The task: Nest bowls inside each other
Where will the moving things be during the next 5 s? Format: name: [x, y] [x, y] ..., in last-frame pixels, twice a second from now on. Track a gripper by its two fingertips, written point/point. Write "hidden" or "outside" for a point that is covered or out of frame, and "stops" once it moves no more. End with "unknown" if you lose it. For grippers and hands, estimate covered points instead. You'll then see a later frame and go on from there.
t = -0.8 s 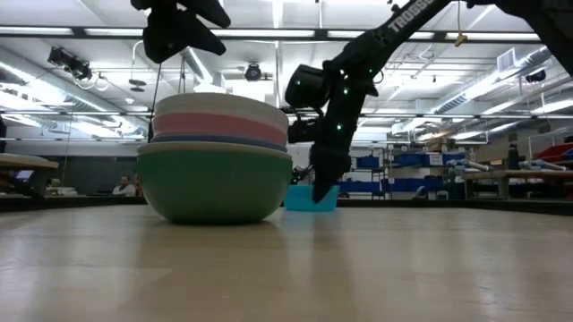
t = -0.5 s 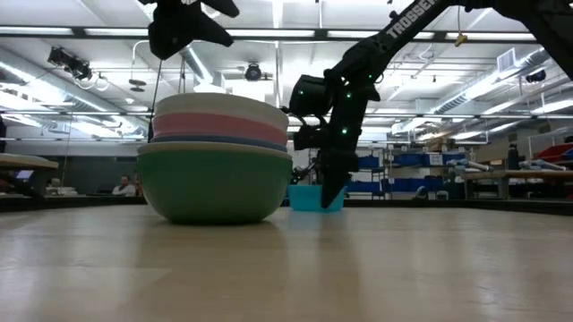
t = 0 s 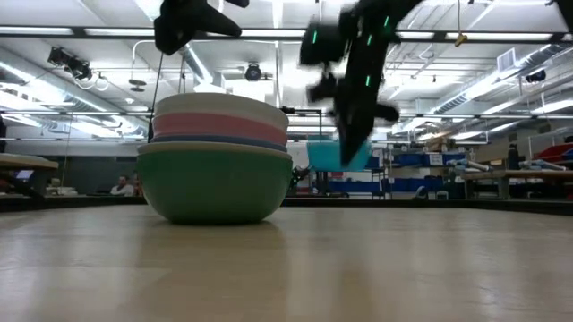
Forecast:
small turquoise bowl: [338, 156] [272, 34] hidden hidden hidden hidden hidden hidden hidden hidden hidden
robot's left gripper: [238, 35]/[244, 9] outside outside outside outside outside outside outside outside [136, 55]/[121, 37] [136, 77]/[119, 65]
robot's right gripper: [343, 172]/[343, 172] [269, 27]/[269, 27] [221, 56]/[221, 56] [226, 86]/[227, 95] [233, 48]/[236, 58] outside outside outside outside [447, 22]/[435, 34] [443, 83]/[433, 93]

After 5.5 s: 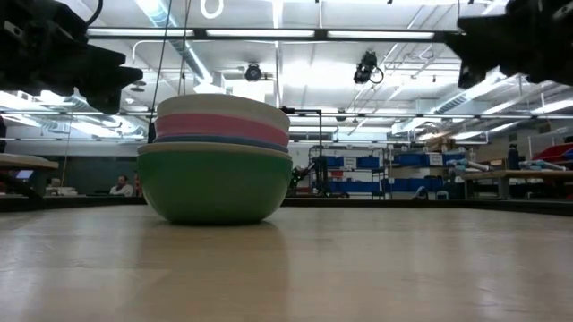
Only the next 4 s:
robot's right gripper: [455, 28]/[441, 39] outside [481, 66]/[463, 74] [479, 71]/[462, 81] stops

